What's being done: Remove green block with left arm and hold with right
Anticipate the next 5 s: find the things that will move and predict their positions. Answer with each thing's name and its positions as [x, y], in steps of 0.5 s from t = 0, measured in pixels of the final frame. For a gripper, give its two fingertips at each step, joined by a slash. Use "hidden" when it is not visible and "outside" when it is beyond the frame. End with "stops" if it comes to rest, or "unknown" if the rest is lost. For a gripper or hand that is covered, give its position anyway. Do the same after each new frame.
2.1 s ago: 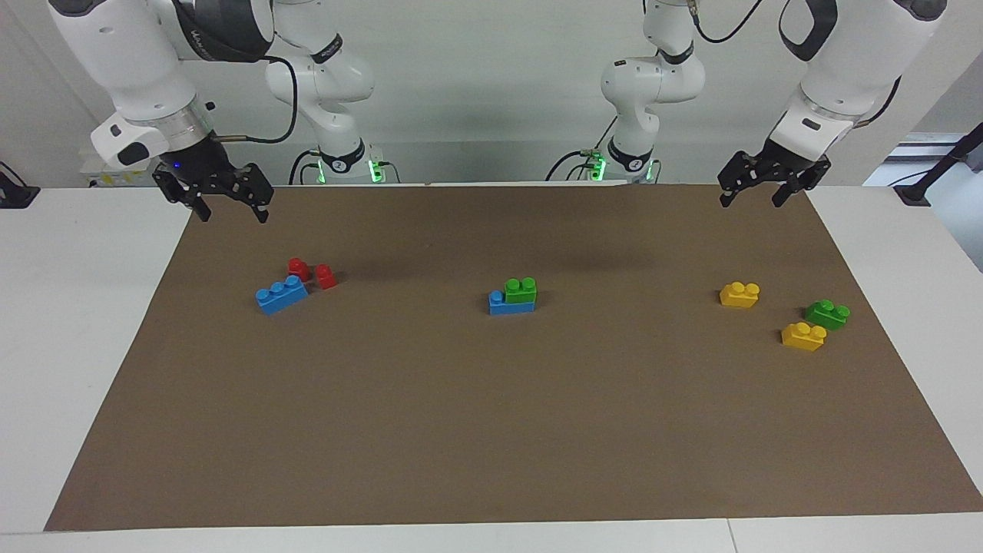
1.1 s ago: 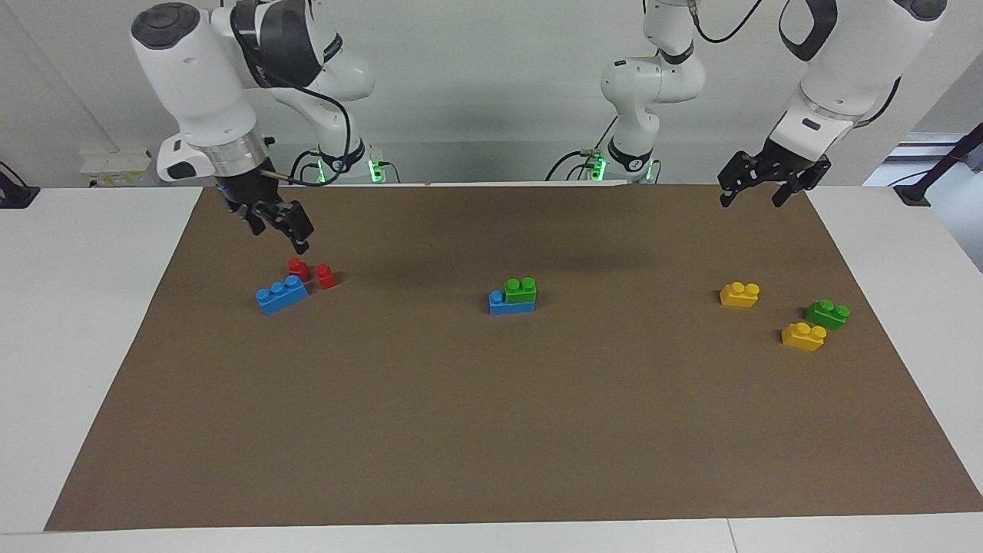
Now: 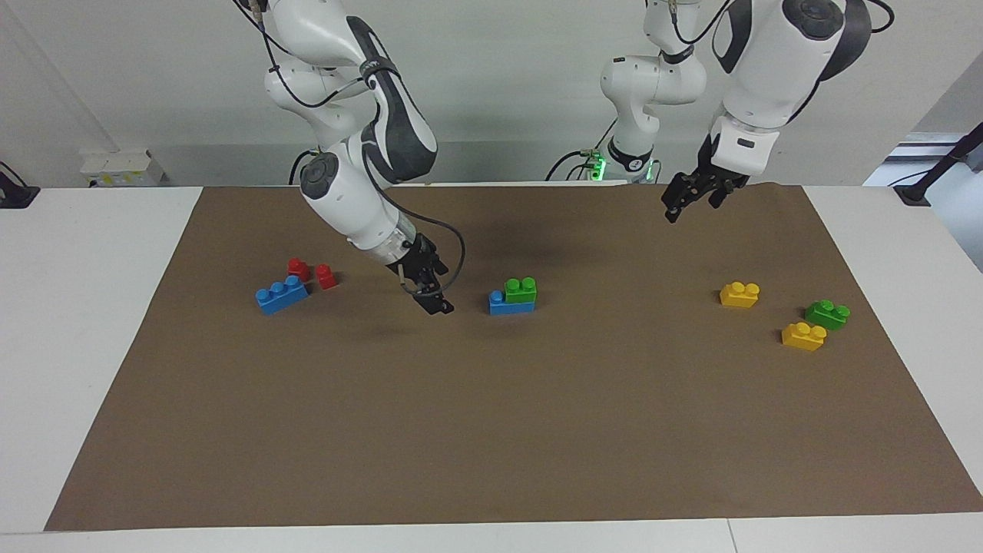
green block: [521, 290] [521, 290] [521, 290] [524, 292] [527, 296] [528, 298] [527, 299] [526, 300] [526, 298] [539, 285] [584, 272]
long blue block: [511, 304] [511, 304] [511, 304] [516, 307] [519, 310] [521, 312] [519, 313] [519, 313] [517, 314] [511, 318] [445, 328]
robot's left gripper: [674, 219]/[714, 205] [621, 232]/[642, 204] [598, 242]/[600, 211] [566, 262]/[561, 230] [541, 283]/[532, 251] [534, 288]/[521, 256] [534, 301]/[521, 270] [531, 308]/[522, 285] [529, 307]/[525, 295] [539, 294]/[534, 282] [587, 276]/[583, 264]
robot's right gripper: [445, 275]/[450, 310] [484, 292]/[488, 326] [493, 299]/[497, 332] [497, 306]/[499, 328] [499, 311]/[500, 324] [500, 311]/[501, 324] [499, 312]/[499, 325] [499, 312]/[499, 325] [498, 314]/[498, 326] [496, 316]/[496, 328] [437, 335]/[437, 349]

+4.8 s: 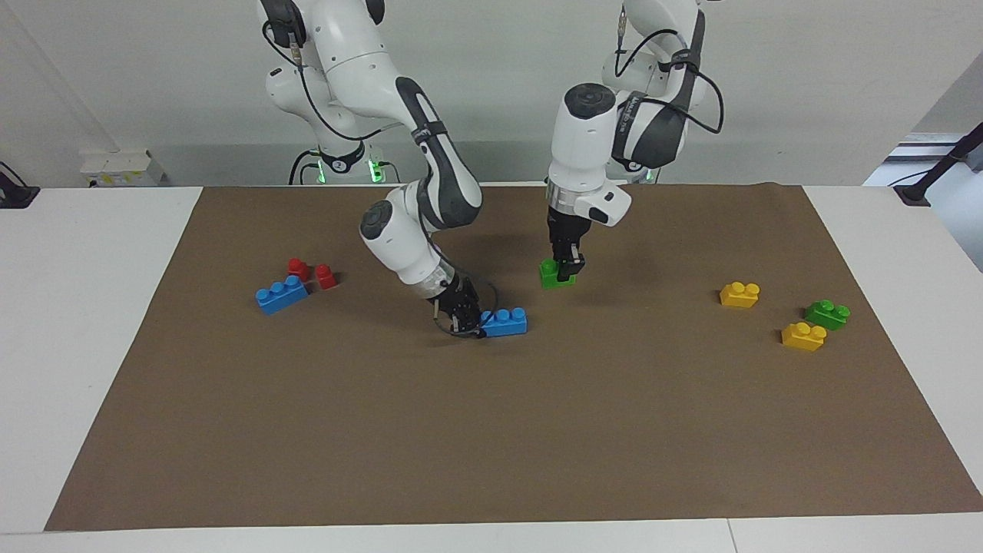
green block: [558, 273] [612, 271] [677, 278] [719, 292] [732, 325] [736, 355] [746, 362] stops
long blue block: [502, 323] [387, 333] [316, 324] stops
robot's left gripper: [561, 281]/[557, 269] [620, 279]/[617, 266] [682, 287]/[681, 274] [726, 300]/[726, 288] [739, 333]/[738, 320] [742, 364]/[741, 351] [754, 370]/[752, 357] [756, 374]/[755, 354] [765, 380]/[771, 347] [765, 341]/[786, 313] [757, 270]/[798, 254]
robot's right gripper: [485, 323]/[484, 336] [359, 337]/[360, 351] [300, 329]/[299, 343] [300, 321]/[298, 343] [270, 298]/[276, 332] [218, 241]/[258, 256] [220, 214]/[270, 221] [219, 215]/[271, 220] [200, 215]/[252, 222] stops

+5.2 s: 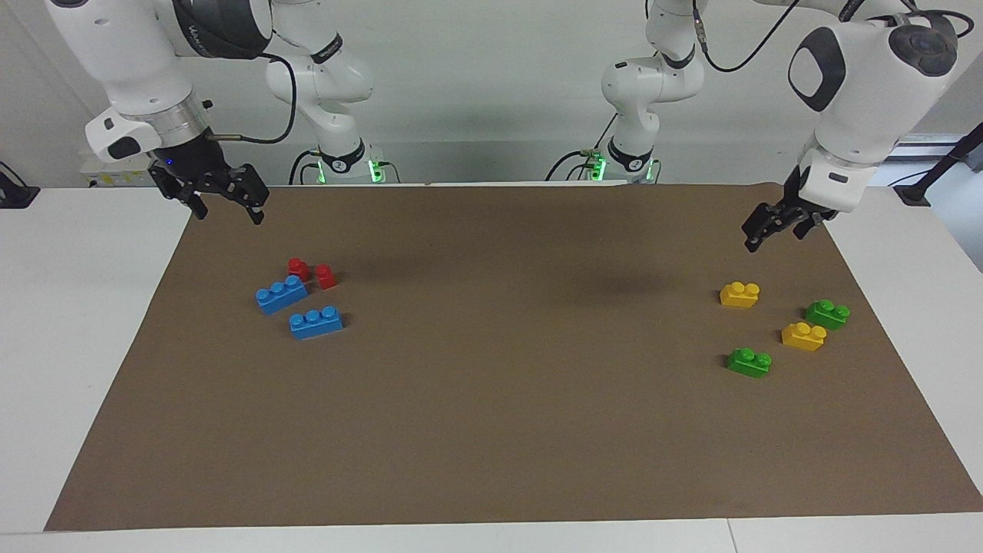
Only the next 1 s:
robot's left gripper: [753, 245]/[798, 233] [741, 206]/[788, 202] [739, 200]/[787, 198]

